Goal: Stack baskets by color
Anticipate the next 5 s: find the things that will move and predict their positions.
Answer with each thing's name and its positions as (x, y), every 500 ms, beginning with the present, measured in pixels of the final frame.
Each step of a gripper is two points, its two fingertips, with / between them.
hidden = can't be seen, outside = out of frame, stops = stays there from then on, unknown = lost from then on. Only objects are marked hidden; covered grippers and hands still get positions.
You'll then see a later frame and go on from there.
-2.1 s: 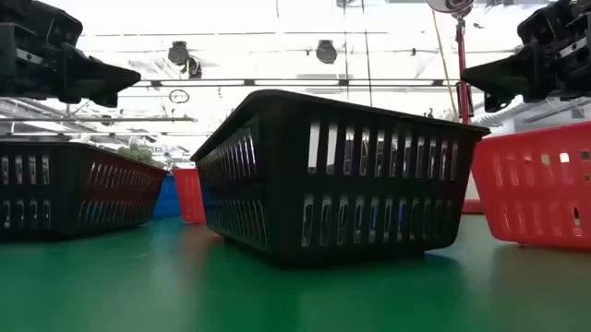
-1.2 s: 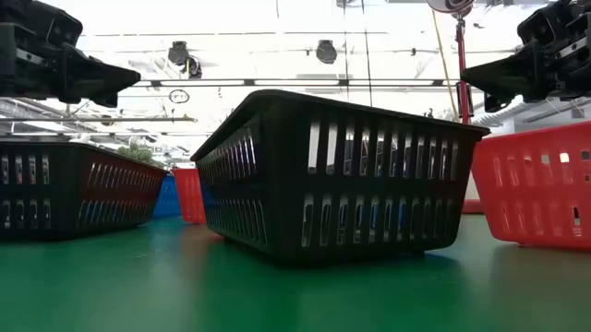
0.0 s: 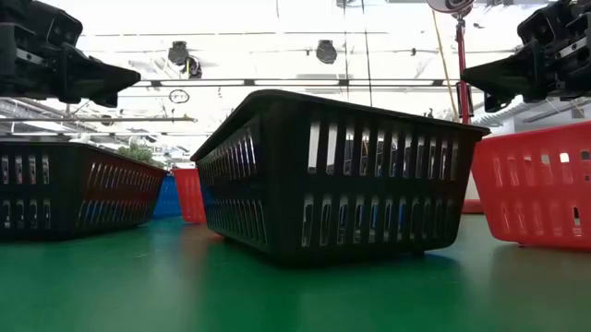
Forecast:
robot's left gripper: (138, 78)/(135, 76) (138, 76)/(136, 75) (138, 75)/(136, 74) (138, 75)/(136, 73) (138, 76)/(136, 74) (138, 75)/(136, 73) outside outside outside outside outside
robot's right gripper: (464, 76)/(464, 76) (464, 76)/(464, 76) (464, 67)/(464, 67) outside outside outside outside outside outside outside outside

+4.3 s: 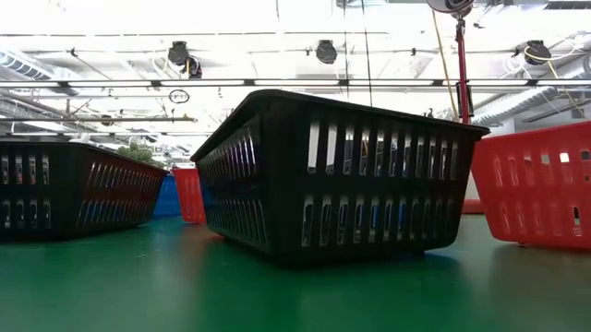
red plastic basket: (552, 185) (552, 186) (552, 187) (536, 178) (454, 127) (373, 77) (298, 51) (295, 52) (299, 55) (299, 61) (279, 75)
robot's left gripper: outside outside outside outside outside outside outside (253, 30)/(235, 16) (245, 36)/(236, 33) (254, 66)/(240, 67) (247, 83)/(247, 83)
robot's right gripper: outside outside outside outside outside outside (344, 31)/(344, 30) (346, 34)/(345, 34) (346, 34)/(345, 34) (345, 33)/(344, 33) (327, 28)/(321, 25)

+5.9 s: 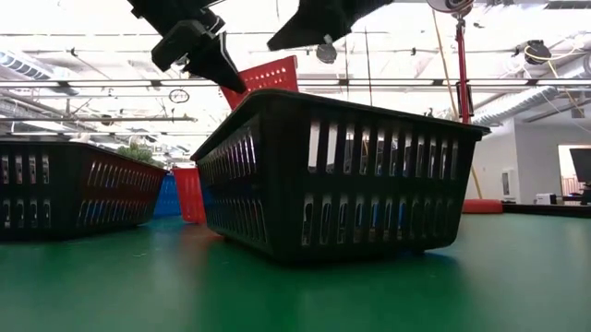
red plastic basket: (261, 93) (260, 101) (261, 101) (288, 91) (322, 79) (336, 93) (346, 113) (356, 132) (362, 140) (362, 143) (367, 154)
robot's left gripper: (246, 91)/(246, 91) (246, 89)/(246, 89) (256, 72)/(255, 74) (247, 38)/(248, 41) (205, 37)/(203, 32) (199, 32)/(197, 26) (205, 37)/(201, 34) (207, 42)/(200, 41) (218, 59)/(214, 57) stops
robot's right gripper: (270, 45)/(277, 42) (270, 80)/(274, 73) (274, 84)/(274, 84) (306, 72)/(306, 72) (340, 64)/(340, 64) (354, 76)/(354, 76) (354, 88)/(354, 88) (361, 121)/(361, 121) (369, 130)/(369, 130) (370, 146)/(370, 146) (376, 157)/(376, 157)

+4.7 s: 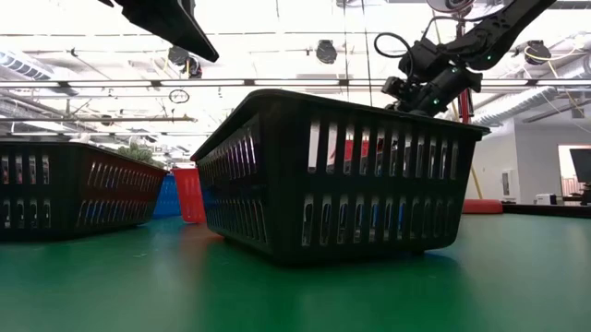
red plastic basket: (365, 145) (368, 161) hidden hidden hidden hidden hidden hidden hidden hidden hidden
blue plastic basket: (168, 195) (168, 195) (168, 195) (168, 195) (168, 195) (168, 195) (168, 195) (168, 195) (168, 195) (168, 154) (198, 97)
robot's left gripper: (218, 59)/(214, 56) (218, 59)/(214, 56) (224, 51)/(220, 49) (224, 50)/(219, 47) (219, 53)/(214, 47) (201, 55)/(194, 47) (136, 116)/(119, 120) (113, 161)/(96, 170) (120, 182)/(108, 187) (146, 147)/(145, 147) (205, 59)/(205, 59)
robot's right gripper: (372, 149)/(372, 149) (375, 159)/(375, 159) (376, 161)/(376, 160) (374, 155)/(373, 153) (364, 98)/(364, 102) (378, 81)/(373, 87) (370, 1)/(364, 13) (369, 2)/(364, 12) (370, 3)/(364, 12) (370, 7)/(365, 15) (371, 13)/(365, 20)

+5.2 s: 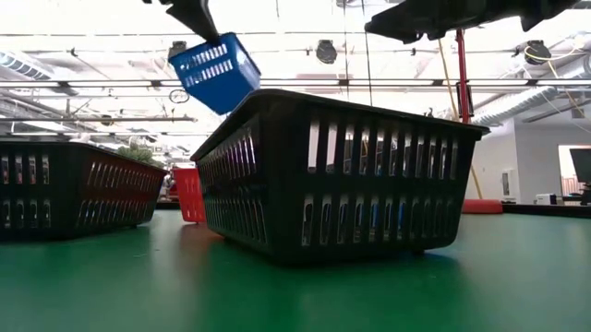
blue plastic basket: (216, 73) (233, 99) (250, 124) hidden hidden hidden hidden hidden hidden hidden hidden
robot's left gripper: (220, 46)/(220, 46) (252, 71)/(252, 71) (263, 107)/(263, 107) (265, 129)/(264, 129) (254, 157)/(254, 158) (255, 162)/(255, 165) (261, 157)/(260, 166) (260, 148)/(261, 151) (250, 172)/(250, 172) (255, 140)/(255, 140) (192, 83)/(188, 81)
robot's right gripper: (372, 17)/(366, 24) (369, 32)/(366, 36) (371, 39)/(368, 43) (372, 41)/(369, 46) stops

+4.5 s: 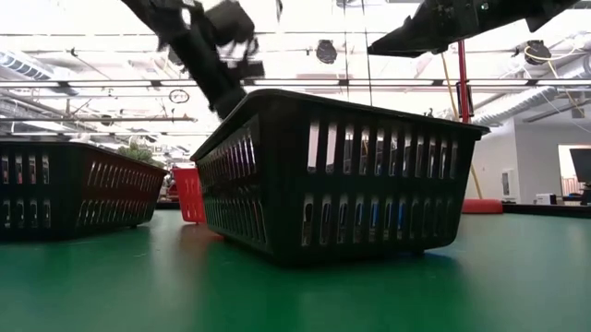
black plastic basket: (66, 190) (66, 190) (66, 190) (66, 190) (60, 180) (49, 162) (76, 125) (161, 59) (189, 39) (198, 36) (202, 38)
robot's left gripper: (255, 140)/(255, 140) (192, 83)/(188, 81) (91, 17)/outside (39, 35)/outside outside outside (22, 55)/(22, 55) (165, 39)/(165, 39) (184, 38)/(183, 39) (197, 29)/(197, 29) (204, 24)/(204, 24)
robot's right gripper: (373, 44)/(369, 49) (373, 44)/(370, 50) (372, 40)/(369, 48) (372, 40)/(369, 48) (371, 39)/(369, 47) (370, 35)/(368, 43) outside outside outside/(225, 3) (218, 7)/(222, 8) (223, 18)/(223, 18)

